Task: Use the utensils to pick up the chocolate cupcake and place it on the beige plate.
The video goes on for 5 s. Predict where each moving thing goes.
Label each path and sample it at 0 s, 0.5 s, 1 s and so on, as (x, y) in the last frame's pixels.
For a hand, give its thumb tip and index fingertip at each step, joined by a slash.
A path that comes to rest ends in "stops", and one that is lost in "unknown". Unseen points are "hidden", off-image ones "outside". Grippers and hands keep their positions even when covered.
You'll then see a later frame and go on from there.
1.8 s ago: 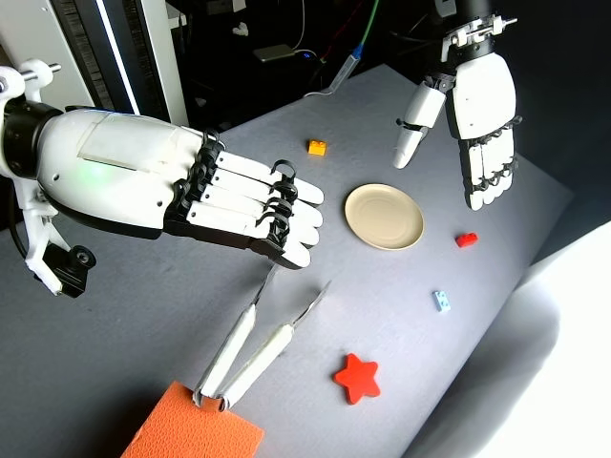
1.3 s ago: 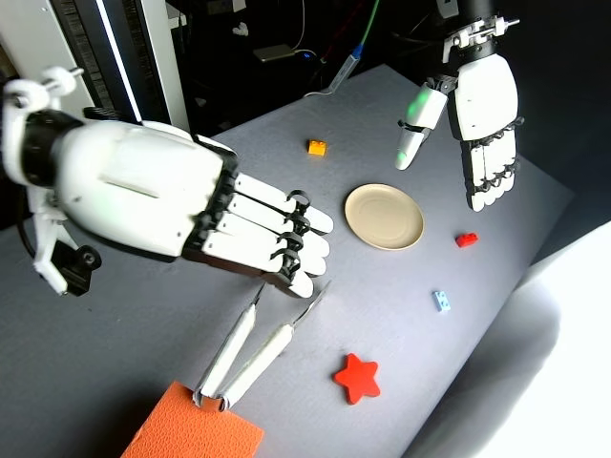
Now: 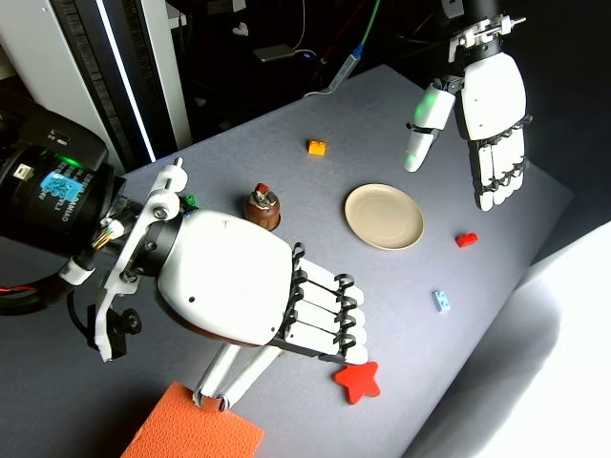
left robot hand: (262, 270)/(360, 298) (255, 283)/(349, 307) (249, 295)/(338, 317) (238, 313)/(328, 336) (235, 325)/(325, 348) (236, 330)/(327, 352) (236, 331)/(322, 352) (237, 331)/(316, 352) (236, 331)/(309, 350) (236, 332)/(301, 349) (236, 331)/(295, 346)

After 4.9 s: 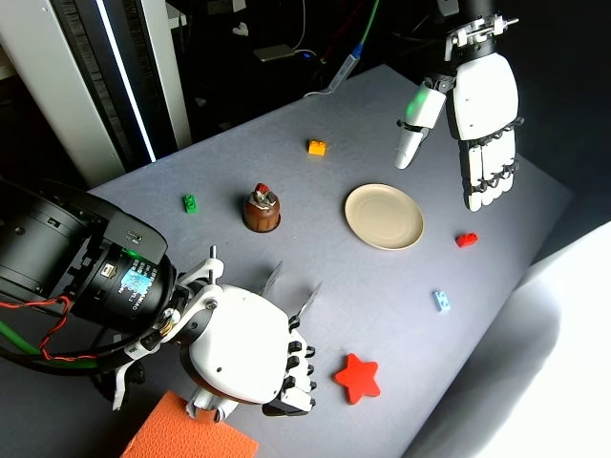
white-handled metal tongs: (250, 350) (250, 347) (249, 343) (249, 340) (248, 302) (246, 265) (247, 246) (250, 241) stops
left robot hand: (236, 332)/(295, 347) (236, 327)/(294, 342) (236, 321)/(292, 336) (237, 316)/(291, 331) (235, 276)/(289, 293) (234, 237)/(287, 254) (234, 220)/(286, 236) (236, 218)/(286, 233) stops
right robot hand: (400, 166)/(474, 208) (406, 166)/(481, 207) (411, 166)/(489, 205) (417, 166)/(496, 204) stops

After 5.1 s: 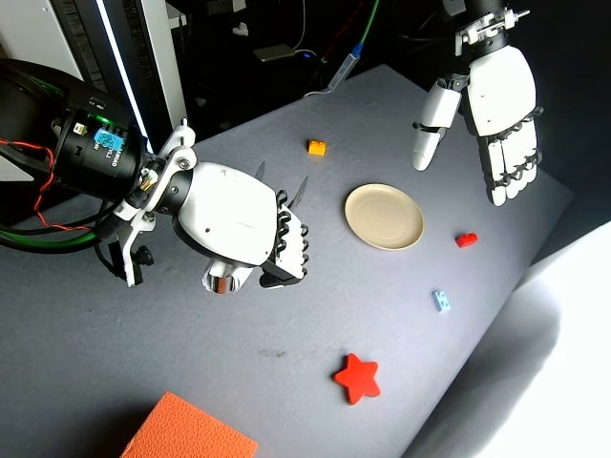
white-handled metal tongs: (251, 236) (245, 238) (239, 239) (239, 242) (239, 245) (238, 247) (237, 250) (233, 251) (230, 251) (234, 248) (256, 234)
chocolate cupcake: hidden hidden (262, 209) (262, 209) (262, 208) (262, 208) (261, 207) (258, 207) (257, 207) (260, 207) (281, 194)
left robot hand: (236, 216)/(282, 230) (230, 217)/(275, 231) (223, 219)/(269, 233) (224, 222)/(268, 235) (225, 226)/(268, 238) (225, 229)/(266, 240) (224, 230)/(263, 241) (222, 231)/(258, 241) (221, 231)/(253, 240) (224, 229)/(256, 239) (244, 214)/(279, 226)

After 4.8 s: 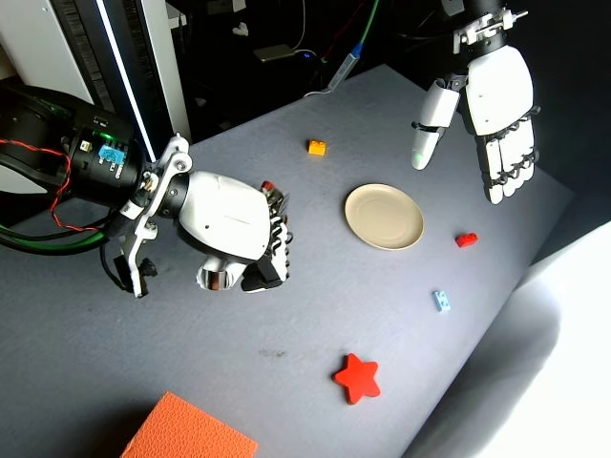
white-handled metal tongs: (242, 243) (277, 219) (324, 234) (351, 250) (364, 262) stops
chocolate cupcake: (265, 206) (305, 176) (346, 183) (371, 197) (383, 211) (383, 215) stops
left robot hand: (230, 224)/(264, 236) (265, 199)/(301, 211) (312, 215)/(347, 224) (339, 232)/(374, 240) (352, 246)/(386, 252) (354, 248)/(386, 254) (353, 248)/(387, 254) (353, 248)/(388, 254) stops

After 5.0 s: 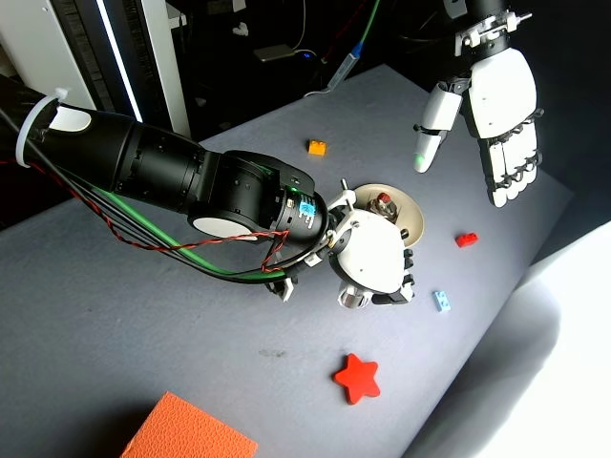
left robot hand: (355, 246)/(392, 253) (357, 245)/(396, 253) (357, 245)/(396, 253) (357, 244)/(397, 252) (357, 244)/(397, 252) (357, 243)/(398, 251) (358, 241)/(400, 249) (358, 241)/(400, 249) (358, 241)/(402, 249) (359, 242)/(405, 250) (359, 243)/(407, 252)

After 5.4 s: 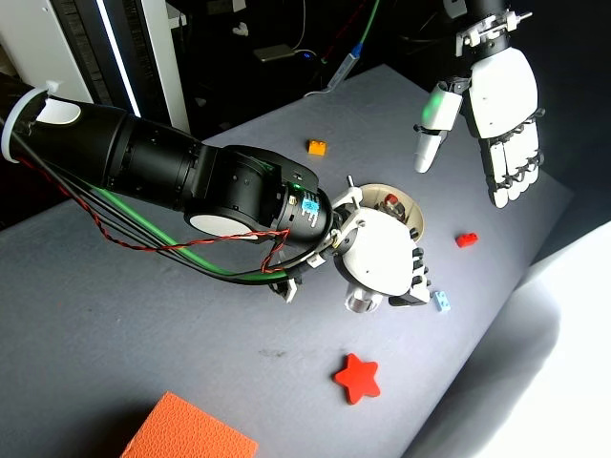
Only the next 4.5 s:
white-handled metal tongs: (376, 260) (374, 255) (374, 253) (365, 246) (319, 248) (289, 258) (277, 266) (274, 274) (268, 276) (264, 277)
left robot hand: (360, 243)/(409, 253) (358, 237)/(409, 248) (356, 234)/(410, 247) (348, 222)/(405, 236) (303, 226)/(359, 240) (274, 240)/(327, 254) (261, 248)/(314, 264) (252, 250)/(310, 271) (242, 230)/(314, 277) (236, 214)/(317, 281)

